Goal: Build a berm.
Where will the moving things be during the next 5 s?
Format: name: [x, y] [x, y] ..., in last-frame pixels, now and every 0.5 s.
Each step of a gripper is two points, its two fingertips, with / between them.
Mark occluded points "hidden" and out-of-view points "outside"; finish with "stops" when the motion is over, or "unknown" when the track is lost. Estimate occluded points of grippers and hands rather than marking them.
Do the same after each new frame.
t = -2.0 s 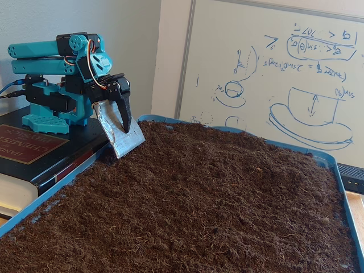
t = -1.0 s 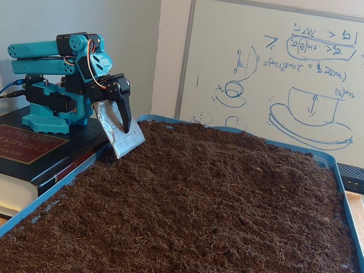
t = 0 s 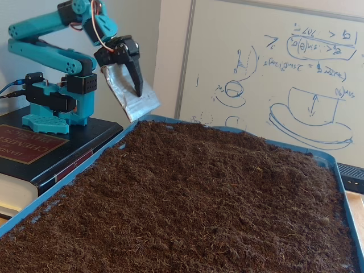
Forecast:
silver metal scoop: [131, 92] [136, 100] [141, 108] [138, 116] [145, 122] [155, 127] [169, 130] [192, 125] [192, 111] [154, 116] [155, 128]
black robot gripper: [139, 97]/[134, 99] [142, 106]/[136, 106] [145, 115]/[139, 114] [141, 124]/[135, 122] [148, 130]/[142, 128] [158, 134]/[152, 132] [174, 135]/[167, 135] [198, 130]/[191, 130] [197, 115]/[191, 116] [157, 123]/[151, 121] [158, 134]/[152, 133]

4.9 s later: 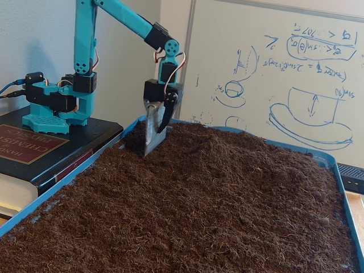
silver metal scoop: [155, 127] [155, 134] [160, 139] [187, 131] [199, 121] [186, 103] [160, 112] [148, 130] [147, 136] [153, 141] [172, 141]
black robot gripper: [158, 133]/[152, 131] [158, 140]/[152, 138] [163, 146]/[157, 144] [193, 139]/[186, 139] [206, 126]/[199, 127] [191, 108]/[184, 108] [163, 118]/[158, 117] [151, 136]/[145, 134] [150, 143]/[144, 141] [156, 149]/[149, 146] [175, 149]/[168, 147]

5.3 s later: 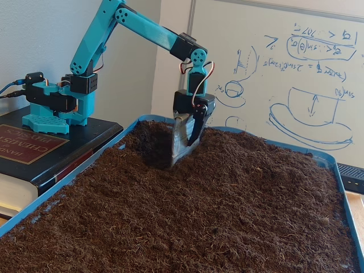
silver metal scoop: [185, 139] [190, 118] [163, 104] [137, 124] [135, 138] [128, 144] [129, 150] [135, 154] [145, 156] [158, 156] [178, 143]
black robot gripper: [188, 146]/[182, 144] [194, 123]/[187, 122] [167, 111]/[161, 109] [140, 131]/[134, 129] [138, 143]/[131, 141] [132, 150]/[126, 147] [133, 158]/[126, 155] [139, 164]/[132, 161] [149, 165]/[142, 163] [163, 165]/[156, 163] [185, 151]/[178, 151]

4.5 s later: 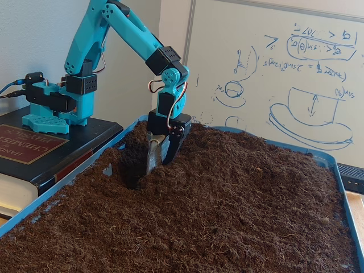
silver metal scoop: [158, 156] [178, 143] [194, 125] [182, 107] [146, 115] [132, 135] [118, 155] [120, 162] [122, 169] [139, 170] [159, 168]
black robot gripper: [163, 165]/[156, 163] [185, 151]/[178, 151] [203, 131]/[196, 132] [188, 113]/[182, 114] [150, 121]/[143, 120] [136, 139]/[129, 138] [122, 158]/[115, 156] [124, 168]/[117, 166] [127, 179]/[120, 177] [145, 179]/[137, 178] [168, 177]/[159, 177]

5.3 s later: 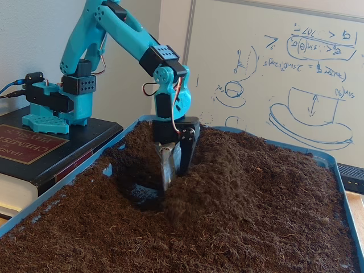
silver metal scoop: [171, 168] [178, 148] [189, 119] [217, 87] [239, 108] [241, 126] [251, 135] [246, 153] [241, 153] [236, 151] [233, 139]
black robot gripper: [181, 176]/[172, 176] [187, 155]/[179, 155] [198, 125]/[190, 127] [227, 92]/[220, 95] [247, 109]/[241, 113] [248, 128]/[241, 131] [258, 136]/[252, 139] [253, 153]/[246, 156] [248, 154]/[241, 156] [243, 153]/[236, 155] [238, 143]/[231, 144]

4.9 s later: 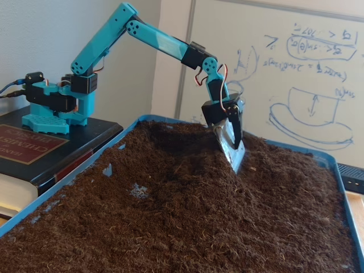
silver metal scoop: [231, 145] [239, 114] [268, 89] [272, 119] [266, 143] [241, 185] [242, 189] [240, 190] [236, 187] [228, 183] [227, 168]
black robot gripper: [237, 149]/[230, 150] [245, 117]/[238, 118] [277, 89]/[270, 93] [280, 122]/[273, 125] [274, 147]/[266, 150] [250, 189]/[242, 191] [251, 193]/[243, 194] [249, 194]/[240, 195] [243, 193]/[235, 193] [234, 189]/[226, 188] [233, 173]/[225, 173]

